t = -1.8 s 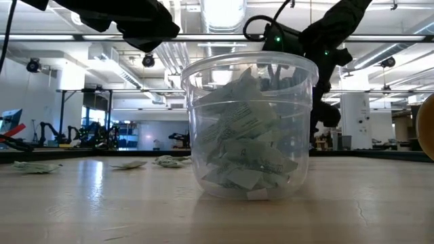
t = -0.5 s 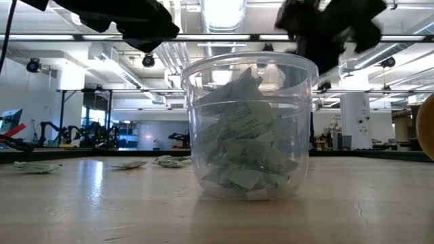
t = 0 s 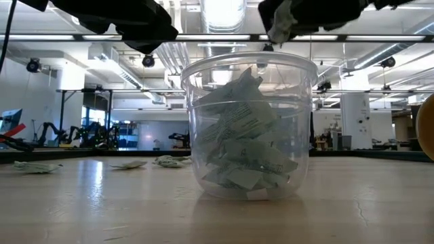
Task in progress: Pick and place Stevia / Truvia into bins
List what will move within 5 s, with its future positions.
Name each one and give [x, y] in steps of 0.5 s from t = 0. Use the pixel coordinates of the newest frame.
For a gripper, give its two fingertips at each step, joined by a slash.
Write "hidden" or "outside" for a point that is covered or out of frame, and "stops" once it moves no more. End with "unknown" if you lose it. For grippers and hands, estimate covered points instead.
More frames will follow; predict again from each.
green sweetener packet: [282, 22] [267, 35] [272, 93] [283, 128] [286, 134] stops
green sweetener packet: [129, 165] [129, 165] [129, 165] [129, 165] [129, 165] [126, 165] [123, 164] [124, 157] [151, 103] [178, 52] [197, 63]
robot's left gripper: [175, 35]/[158, 21] [174, 39]/[156, 26] [173, 41]/[155, 28] [142, 92]/[124, 84] [138, 133]/[137, 133] [135, 165]/[137, 167] [130, 168]/[131, 169] [136, 157]/[136, 157] [167, 105]/[167, 105] [198, 35]/[198, 35] [231, 45]/[231, 45]
robot's right gripper: [279, 25]/[278, 25] [262, 41]/[262, 41] [268, 59]/[262, 61] [299, 42]/[277, 54] [308, 96]/[300, 98] stops

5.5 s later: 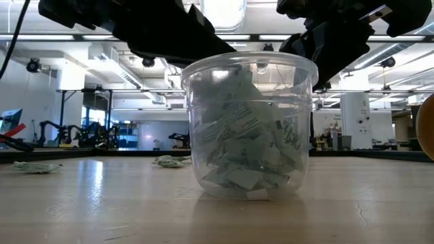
green sweetener packet: [214, 88] [213, 96] [212, 104] stops
robot's left gripper: [237, 60]/[234, 58] [216, 60]/[205, 52] [189, 62]/[177, 58] [169, 52]/[166, 57] [144, 86]/[145, 93] [142, 94]/[143, 101] [139, 98]/[140, 106] [138, 101]/[139, 108] [139, 100]/[141, 107] [145, 97]/[147, 102] [151, 93]/[153, 96]
robot's right gripper: [303, 94]/[299, 95] [289, 96]/[286, 96] [264, 119]/[262, 120] [254, 110]/[251, 110] [248, 139]/[245, 138] [253, 162]/[247, 160] [257, 164]/[253, 163] [260, 158]/[258, 158] [266, 112]/[263, 113] [263, 62]/[257, 64] [260, 14]/[253, 17]

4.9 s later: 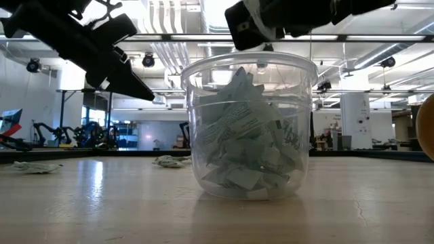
green sweetener packet: [260, 18] [261, 42] [262, 66] [263, 84] [261, 81] [260, 78] [274, 83] [285, 89] stops
green sweetener packet: [170, 163] [170, 163] [170, 163] [170, 163] [170, 163] [170, 163] [170, 163] [170, 163] [169, 161] [173, 160] [179, 162]
robot's left gripper: [151, 93]/[153, 96] [148, 101]/[149, 103] [145, 106]/[145, 109] [145, 106]/[145, 108] [145, 106]/[145, 109] [144, 107]/[143, 110] [142, 109]/[141, 113] [138, 116]/[136, 120] [160, 132]/[155, 135] [169, 166]/[165, 171] [165, 167]/[165, 167]
robot's right gripper: [259, 21]/[252, 24] [253, 4]/[237, 14] [260, 77]/[247, 83] [268, 71]/[256, 77] [258, 94]/[251, 94] [258, 77]/[249, 80] [290, 52]/[278, 57] [264, 92]/[260, 91] [272, 115]/[270, 112] [280, 117]/[277, 115] [283, 115]/[280, 114]

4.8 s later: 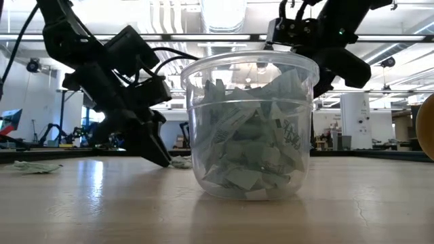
green sweetener packet: [179, 163] [179, 162] [183, 162] [187, 163] [190, 163] [185, 155] [180, 118] [196, 79] [213, 47] [228, 50] [262, 81]
robot's left gripper: [167, 167]/[165, 169] [166, 165]/[165, 166] [176, 156]/[171, 160] [188, 160]/[184, 165] [196, 167]/[192, 171] [181, 161]/[179, 163] [183, 123]/[181, 122] [201, 58]/[197, 55] [219, 53]/[215, 49] [223, 64]/[216, 60] [230, 72]/[209, 62]

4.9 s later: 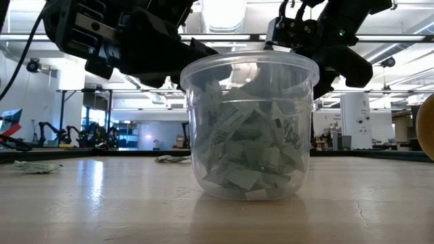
green sweetener packet: hidden hidden hidden hidden hidden hidden hidden hidden hidden [251, 45] [255, 78]
robot's left gripper: [227, 73]/[210, 65] [198, 83]/[185, 78] [141, 108]/[132, 108] [135, 109]/[129, 111] [136, 109]/[129, 110] [136, 108]/[130, 110] [138, 106]/[132, 108] [142, 101]/[136, 101] [146, 95]/[141, 94] [147, 92]/[143, 90] [147, 92]/[143, 90]
robot's right gripper: [281, 117]/[278, 116] [268, 127]/[267, 125] [257, 131]/[257, 130] [257, 156]/[257, 154] [257, 163]/[258, 161] [258, 162]/[258, 161] [254, 137]/[254, 137] [257, 88]/[254, 91] [257, 33]/[251, 38] [241, 59]/[236, 63] [251, 73]/[239, 82]

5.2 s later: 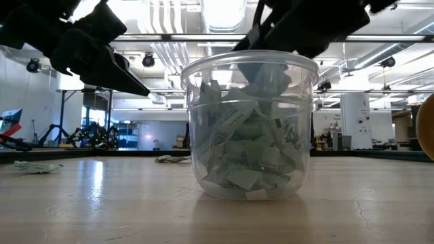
green sweetener packet: [37, 167] [37, 167] [38, 167] [41, 167] [61, 148] [104, 101] [161, 62] [201, 41] [223, 33] [230, 64] [235, 83]
robot's left gripper: [147, 92]/[143, 91] [117, 122]/[105, 119] [65, 151]/[48, 145] [42, 174]/[22, 176] [36, 180]/[29, 182] [96, 125]/[95, 125] [162, 55]/[162, 55] [219, 55]/[218, 55] [222, 62]/[221, 62] [241, 63]/[225, 64] [179, 96]/[174, 104]
robot's right gripper: [265, 47]/[241, 68] [293, 32]/[265, 55] [295, 79]/[281, 86] [294, 79]/[282, 86] [294, 79]/[282, 86] [284, 87]/[275, 90] [279, 102]/[277, 99] [282, 107]/[280, 105] [284, 110]/[282, 107] [284, 111]/[283, 109] [257, 116]/[257, 115]

